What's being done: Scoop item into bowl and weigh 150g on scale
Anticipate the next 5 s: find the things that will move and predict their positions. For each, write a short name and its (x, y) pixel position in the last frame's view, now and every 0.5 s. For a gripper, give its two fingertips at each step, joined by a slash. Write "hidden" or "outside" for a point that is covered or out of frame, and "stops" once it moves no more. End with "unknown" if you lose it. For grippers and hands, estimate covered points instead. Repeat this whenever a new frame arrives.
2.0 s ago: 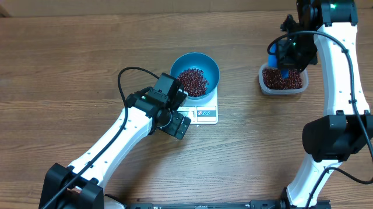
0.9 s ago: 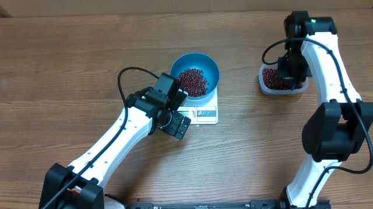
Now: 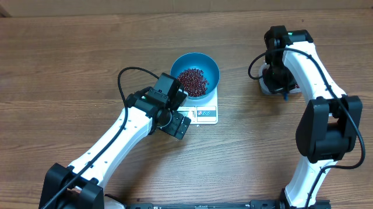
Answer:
blue plastic scoop: (283, 85) (279, 85) (278, 83) (278, 80) (279, 79) (284, 77) (284, 78) (281, 80) (278, 81) (285, 78) (292, 72)
robot's right gripper: (284, 92)/(284, 92) (275, 95)/(275, 95) (266, 91)/(266, 91) (271, 85)/(271, 85) (283, 81)/(283, 81) (290, 76)/(290, 76) (294, 80)/(297, 81) (284, 89)/(291, 90) (283, 96)/(285, 96) (286, 91)/(286, 91) (291, 87)/(291, 87)

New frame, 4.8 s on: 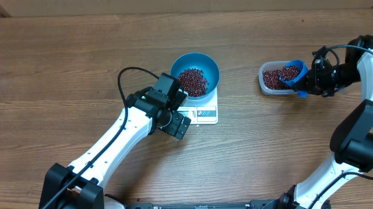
blue plastic scoop: (294, 75) (288, 67) (260, 55) (215, 52) (203, 57) (203, 52) (207, 63) (205, 64) stops
robot's right gripper: (293, 88)/(293, 88) (287, 81)/(287, 81) (262, 72)/(262, 72) (222, 70)/(222, 70) (211, 75)/(211, 75) (213, 69)/(213, 69) (217, 78)/(217, 78) stops

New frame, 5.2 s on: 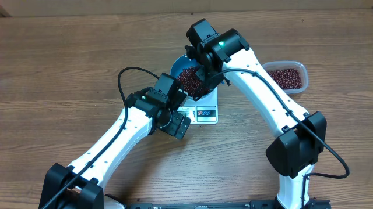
blue plastic scoop: (202, 65) (198, 65) (198, 63) (261, 54) (298, 70) (299, 77) (289, 81) (285, 83) (281, 80) (277, 77) (279, 77)
robot's right gripper: (215, 76)/(215, 76) (213, 78)/(213, 78) (210, 77)/(210, 77) (254, 67)/(254, 67) (300, 85)/(300, 85) (297, 81)/(297, 81) (292, 89)/(292, 89) (282, 96)/(282, 96) (269, 96)/(269, 96) (267, 88)/(267, 88) (277, 85)/(277, 85)

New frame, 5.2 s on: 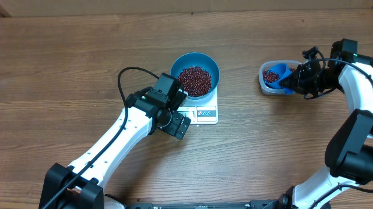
blue plastic scoop: (280, 77) (282, 77) (285, 74) (291, 58) (241, 51) (224, 55) (207, 59) (202, 61) stops
robot's right gripper: (280, 84)/(280, 84) (287, 83)/(287, 83) (291, 80)/(291, 80) (298, 65)/(298, 65) (254, 60)/(254, 60) (214, 67)/(214, 67) (207, 68)/(207, 68) (211, 66)/(211, 66) (209, 67)/(209, 67) stops

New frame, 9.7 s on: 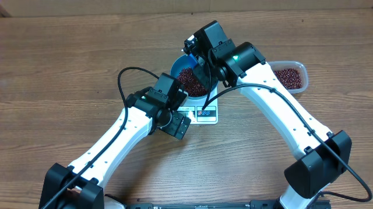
blue plastic scoop: (198, 65) (199, 61) (210, 58) (257, 58) (295, 60) (293, 71) (291, 78) (286, 79) (281, 80) (283, 77) (300, 62)
robot's right gripper: (205, 71)/(205, 71) (204, 70)/(204, 70) (210, 62)/(210, 62) (252, 46)/(252, 46) (304, 64)/(304, 64) (291, 74)/(301, 76) (296, 84)/(301, 85) (275, 104)/(286, 109) (273, 99)/(278, 103) (281, 89)/(281, 89) (294, 84)/(294, 84)

